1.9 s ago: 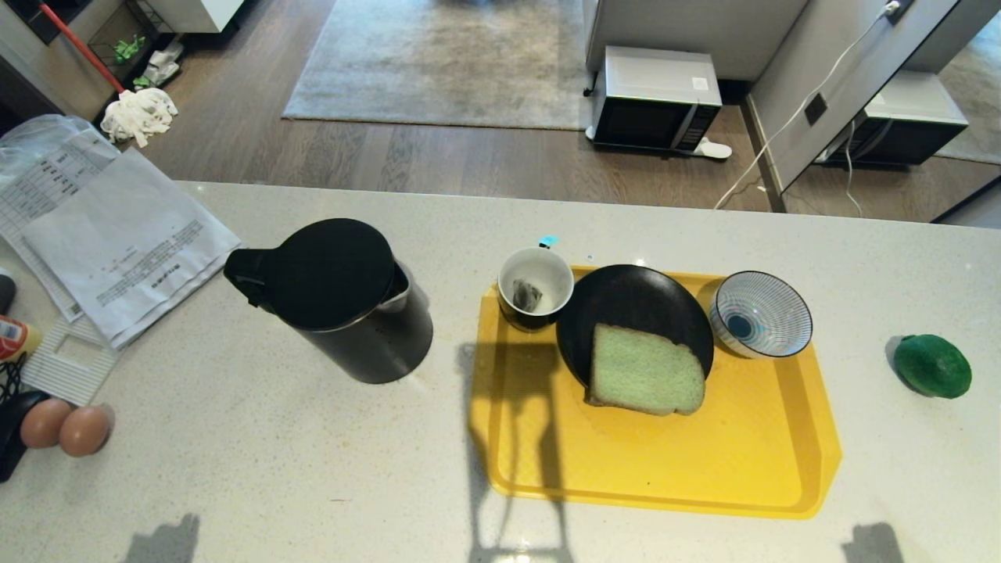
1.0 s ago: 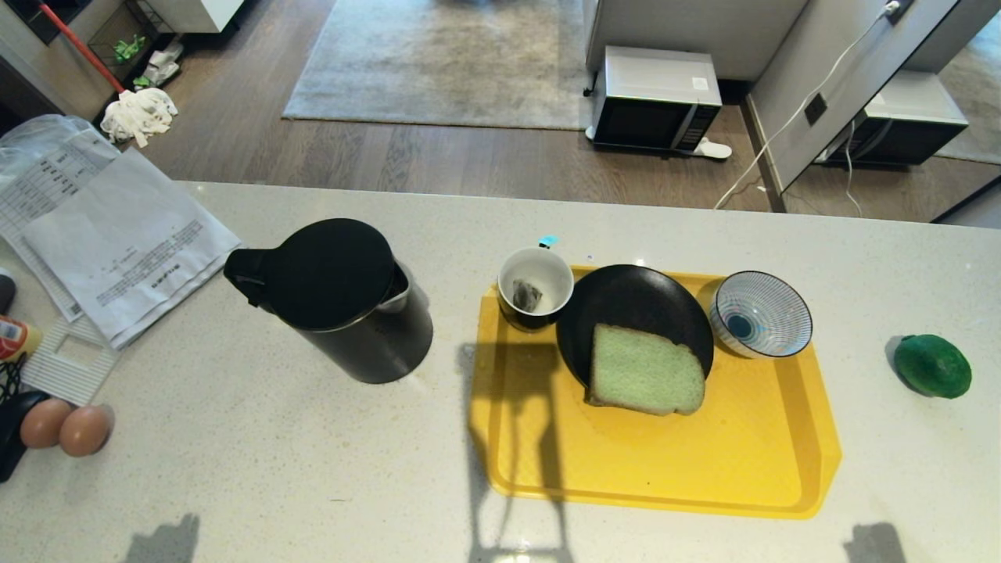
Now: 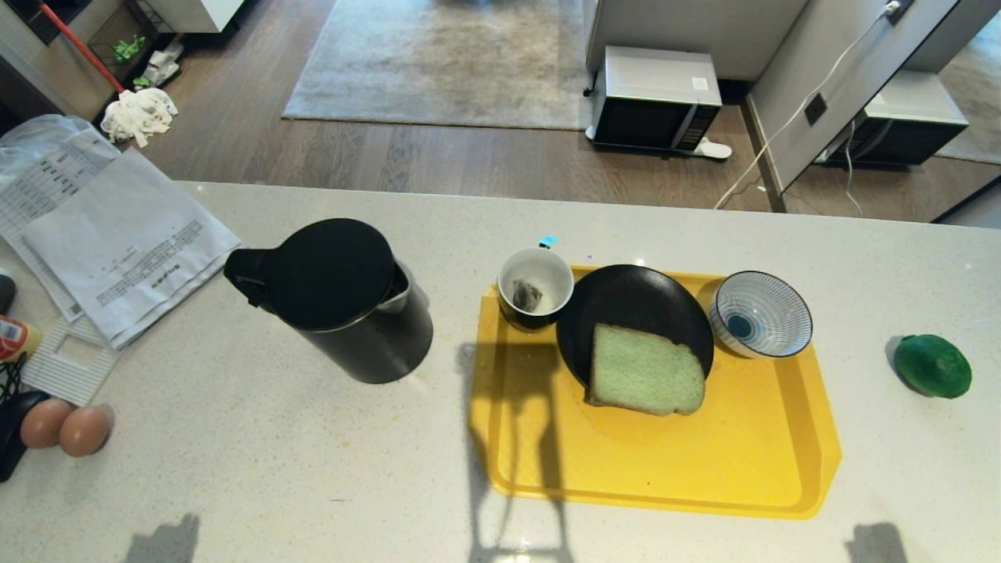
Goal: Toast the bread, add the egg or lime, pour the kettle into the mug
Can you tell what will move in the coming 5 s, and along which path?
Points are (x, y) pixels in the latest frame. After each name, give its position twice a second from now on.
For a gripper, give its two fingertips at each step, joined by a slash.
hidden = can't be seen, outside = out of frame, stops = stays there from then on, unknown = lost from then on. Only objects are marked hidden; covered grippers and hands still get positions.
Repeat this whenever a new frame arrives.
slice of green bread: (646, 371) (648, 370) (650, 369) (651, 367) (653, 366) (654, 365) (653, 366) (645, 371) (636, 376) (628, 383) (624, 388)
black plate: (635, 332) (636, 331) (637, 330) (639, 328) (640, 327) (641, 326) (639, 327) (633, 334) (626, 342) (619, 352) (615, 361)
dark mug with tea bag: (535, 288) (535, 287) (535, 286) (536, 284) (536, 281) (536, 280) (536, 281) (534, 291) (533, 301) (530, 313) (529, 322)

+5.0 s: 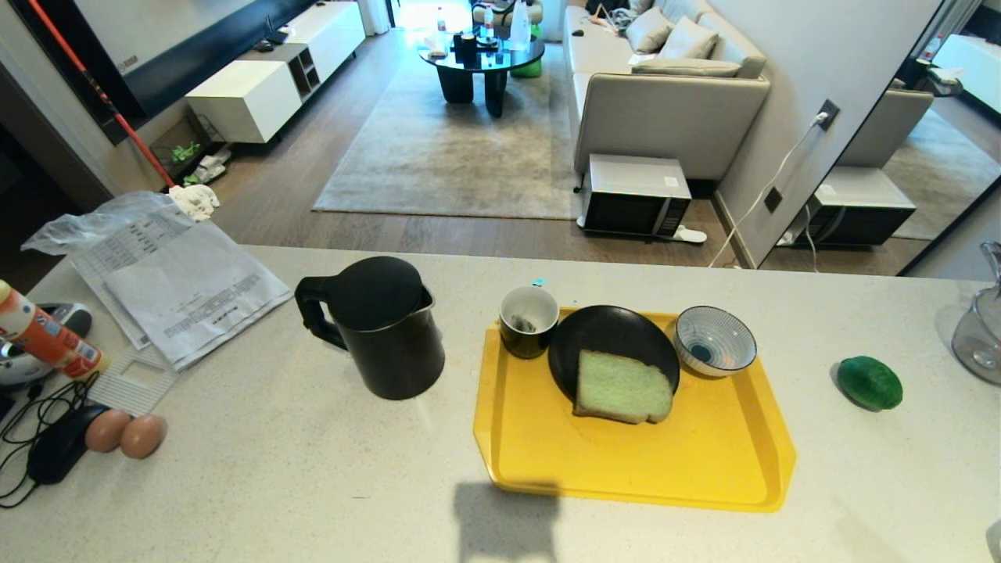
robot's right gripper: outside outside (866, 439)/(868, 439) (766, 414)/(800, 433) (710, 401)/(755, 444) (697, 406)/(748, 455) (676, 394)/(725, 446) (662, 381)/(708, 438) (652, 377)/(693, 430) (645, 386)/(686, 436) (643, 391)/(687, 437)

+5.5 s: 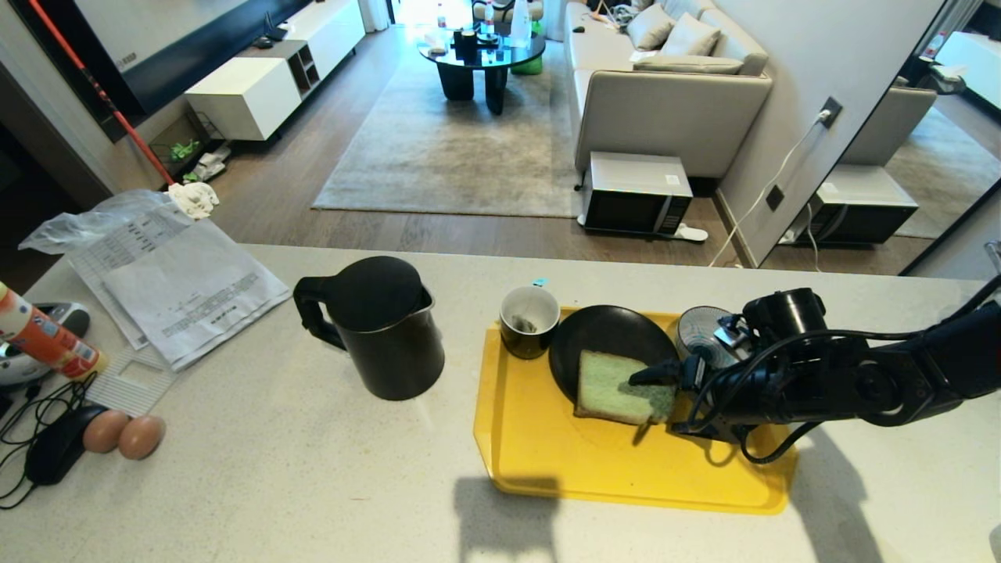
slice of green bread: (624, 388) (624, 388) (624, 388) (624, 388) (619, 384) (615, 380) (624, 383) (644, 387) (673, 391) (748, 395) (870, 377)
robot's right gripper: (632, 381)/(677, 425) (630, 380)/(674, 423) (628, 379)/(673, 421) (625, 376)/(669, 418) (635, 389)/(660, 411) (649, 401)/(649, 401) (654, 402)/(655, 403) (674, 403)/(675, 404) (703, 398)/(704, 399) (797, 407)/(798, 408) (958, 417)/(959, 417)

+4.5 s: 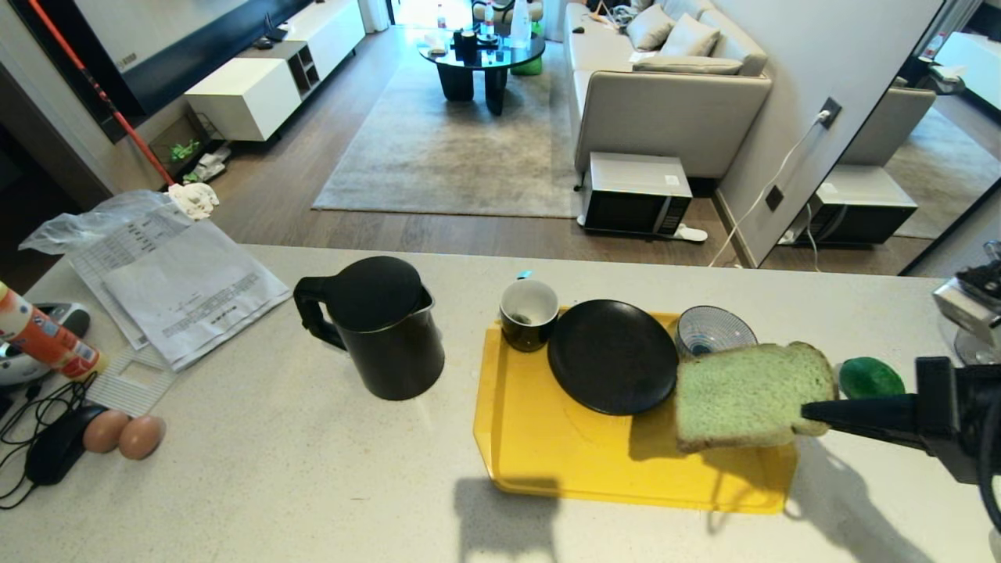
slice of green bread: (754, 396) (878, 376) (938, 342) (963, 334) (971, 330) (977, 351) (977, 363) (981, 363) (986, 363) (982, 361) (958, 290)
black plate: (613, 357) (613, 357) (613, 357) (613, 357) (603, 355) (518, 352) (408, 368) (352, 391) (295, 414) (259, 431) (256, 433)
dark mug with tea bag: (529, 314) (529, 314) (529, 314) (529, 314) (517, 315) (425, 328) (304, 363) (234, 401) (165, 438) (121, 464) (117, 466)
robot's right gripper: (807, 410)/(808, 410) (968, 414)/(969, 414) outside outside outside outside outside outside outside outside outside

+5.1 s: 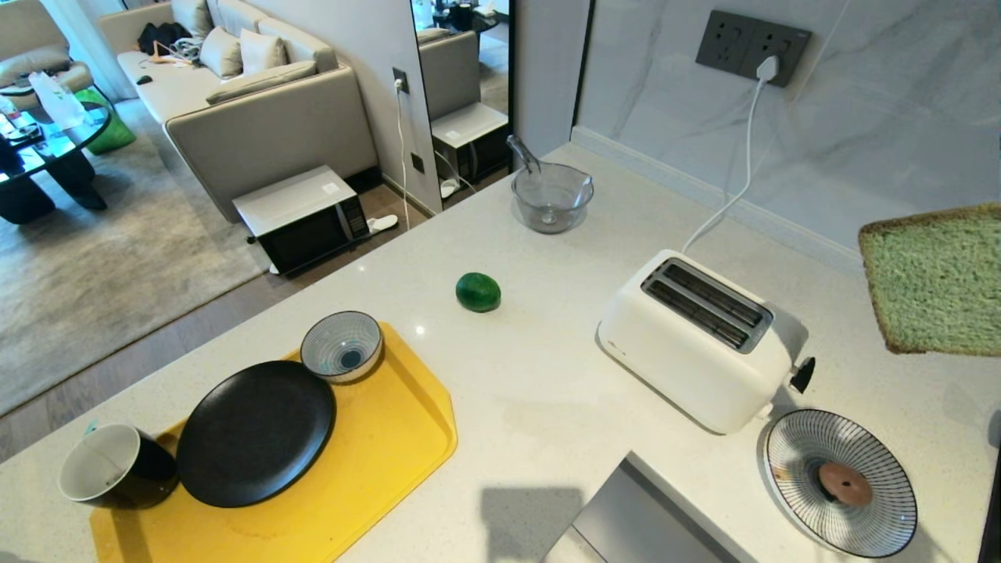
slice of green bread: (954, 278) (920, 224) (875, 212) (848, 217) (812, 236) (776, 255) (746, 271) (735, 280) (728, 287) stops
robot's right gripper: outside outside (951, 212)/(953, 211) (916, 215)/(917, 214) (865, 244)/(866, 243) (832, 259)/(833, 258) (798, 260)/(798, 259) (786, 274)/(787, 273) (777, 290)/(792, 267) (778, 303)/(809, 256) (830, 298)/(854, 271)

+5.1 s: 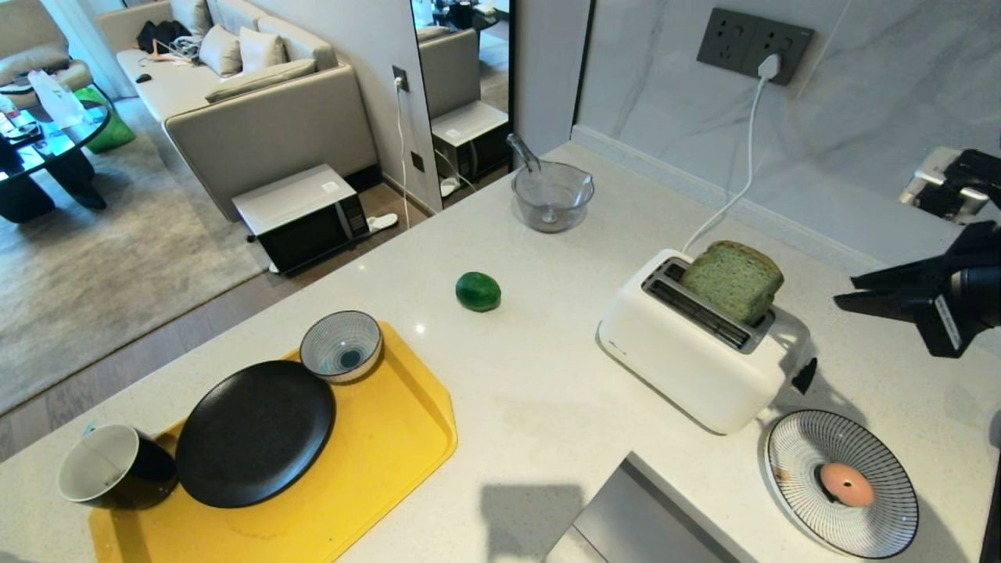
slice of green bread: (730, 288) (730, 288) (730, 288) (730, 288) (730, 288) (730, 288) (730, 288) (728, 291) (725, 295) (721, 300) (717, 305)
black toaster lever: (804, 375) (804, 375) (804, 375) (804, 375) (804, 375) (804, 375) (804, 376) (801, 378) (797, 382) (791, 387) (786, 391)
robot's right gripper: (838, 297)/(852, 282) (839, 274)/(840, 274) (862, 320)/(863, 320) (850, 348)/(851, 347) (827, 366)/(828, 365) (815, 376)/(816, 375) (808, 374)/(809, 374) (803, 368)/(804, 368) (796, 377)/(797, 377) (788, 387)/(789, 387) (783, 392)/(784, 392)

